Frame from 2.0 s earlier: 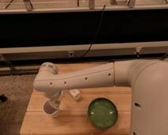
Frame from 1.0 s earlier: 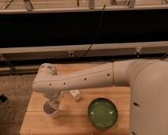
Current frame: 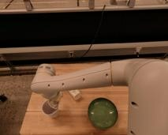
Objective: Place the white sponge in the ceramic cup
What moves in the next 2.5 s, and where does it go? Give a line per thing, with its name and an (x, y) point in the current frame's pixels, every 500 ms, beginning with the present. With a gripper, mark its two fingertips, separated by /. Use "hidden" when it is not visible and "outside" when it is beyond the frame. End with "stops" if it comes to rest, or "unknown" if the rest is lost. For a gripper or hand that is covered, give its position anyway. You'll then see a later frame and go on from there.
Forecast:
white sponge: (53, 105) (53, 105) (52, 105) (49, 106) (47, 106) (46, 107)
robot's right gripper: (54, 101)/(53, 101) (54, 101)/(53, 101) (52, 101)/(51, 101) (50, 102)/(48, 102) (54, 104)/(38, 104) (57, 105)/(35, 104)

